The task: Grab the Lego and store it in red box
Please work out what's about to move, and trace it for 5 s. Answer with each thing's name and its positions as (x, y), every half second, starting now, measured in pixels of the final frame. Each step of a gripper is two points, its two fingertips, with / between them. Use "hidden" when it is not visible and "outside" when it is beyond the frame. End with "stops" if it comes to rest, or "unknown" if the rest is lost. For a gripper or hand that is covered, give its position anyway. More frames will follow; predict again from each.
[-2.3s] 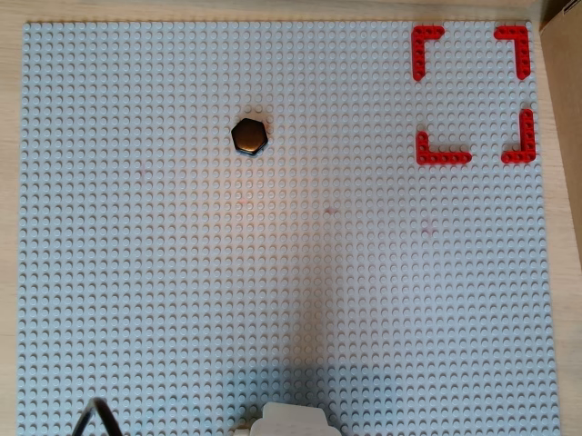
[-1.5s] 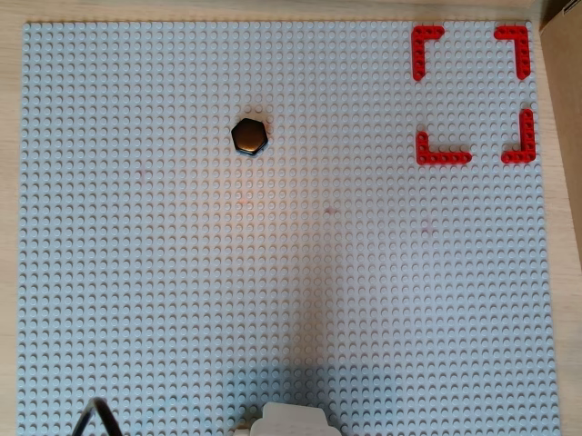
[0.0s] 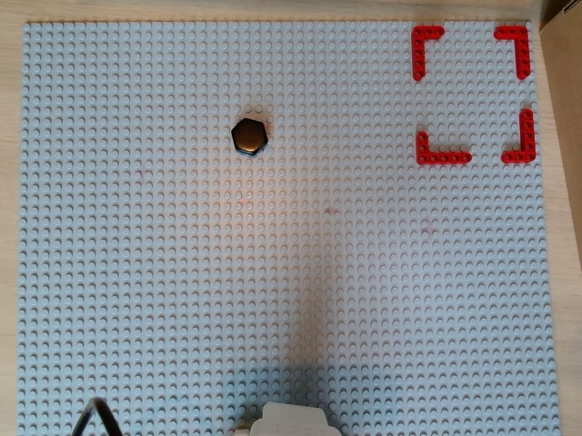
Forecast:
white robot gripper: outside outside outside (189, 295)/(215, 291) (200, 201)/(247, 193) (208, 150)/(266, 141) (213, 144)/(270, 135) (216, 134)/(272, 127) (232, 134)/(280, 130) (233, 136)/(270, 132) (231, 129)/(270, 126)

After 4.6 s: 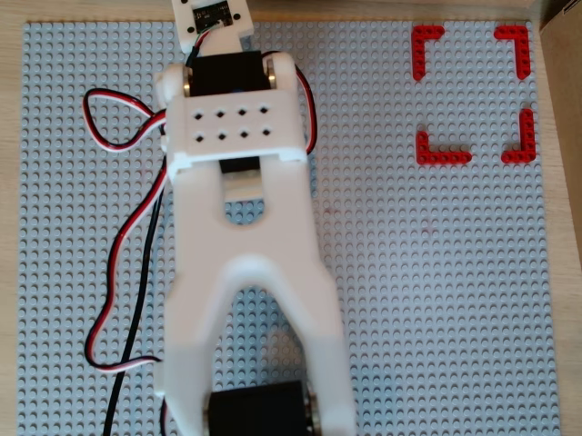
white robot gripper: (232, 136)/(267, 133) (231, 127)/(270, 124) (318, 116)/(367, 121) (409, 106)/(452, 120) (443, 100)/(480, 116) (439, 98)/(482, 116) (442, 101)/(491, 122) (449, 106)/(499, 129) (410, 146)/(456, 168) (309, 270)/(340, 279) outside

